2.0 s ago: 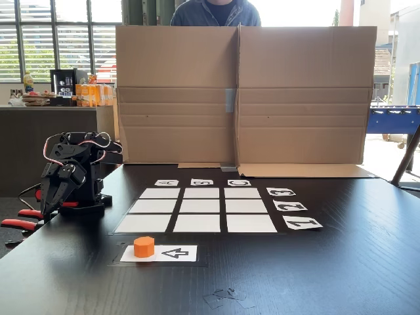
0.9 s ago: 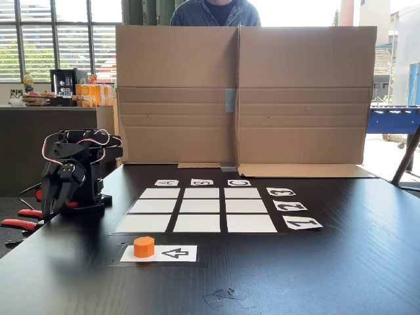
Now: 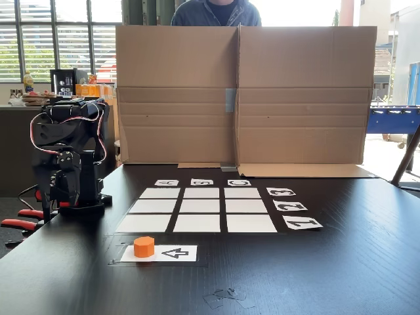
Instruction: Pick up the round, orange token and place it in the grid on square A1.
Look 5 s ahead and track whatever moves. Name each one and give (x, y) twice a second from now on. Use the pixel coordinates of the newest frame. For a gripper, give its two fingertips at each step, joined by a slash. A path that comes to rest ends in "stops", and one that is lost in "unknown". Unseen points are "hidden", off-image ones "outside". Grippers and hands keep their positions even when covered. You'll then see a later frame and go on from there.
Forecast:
orange token: (144, 247) (144, 247) (144, 247) (144, 247) (144, 247) (145, 248) (146, 248) (146, 248) (146, 248) (140, 249) (137, 228)
black robot gripper: (47, 213)/(72, 211) (76, 213)/(107, 210) (109, 212)/(141, 205) (121, 225)/(153, 218) (133, 238)/(165, 230) (133, 244)/(167, 234) (133, 248)/(167, 237) (128, 253)/(163, 242) (128, 253)/(160, 245) (128, 253)/(152, 247) (125, 231)/(149, 226)

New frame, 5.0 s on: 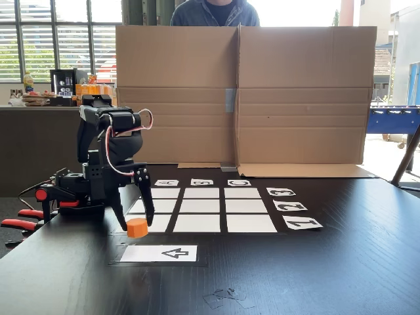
orange token: (137, 228) (130, 190) (126, 178) (130, 190) (133, 205) (138, 214) (142, 217) stops
black robot gripper: (125, 231)/(149, 226) (118, 193)/(141, 189) (115, 180)/(137, 177) (120, 193)/(140, 188) (124, 208)/(143, 203) (129, 218)/(147, 212) (134, 220)/(152, 214) (134, 220)/(153, 214) (135, 221)/(161, 213) (130, 211)/(169, 196) (105, 180)/(148, 167)

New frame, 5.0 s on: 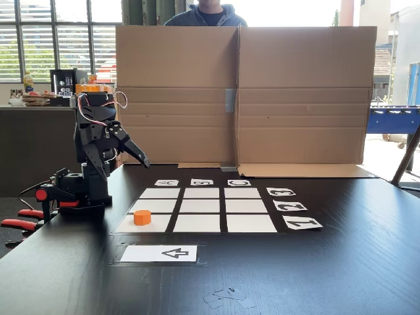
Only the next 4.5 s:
black robot gripper: (105, 180)/(148, 167) (56, 164)/(102, 150) (40, 171)/(73, 167) (38, 196)/(53, 195) (38, 210)/(46, 209) (39, 218)/(42, 217) (40, 219)/(43, 218) stops

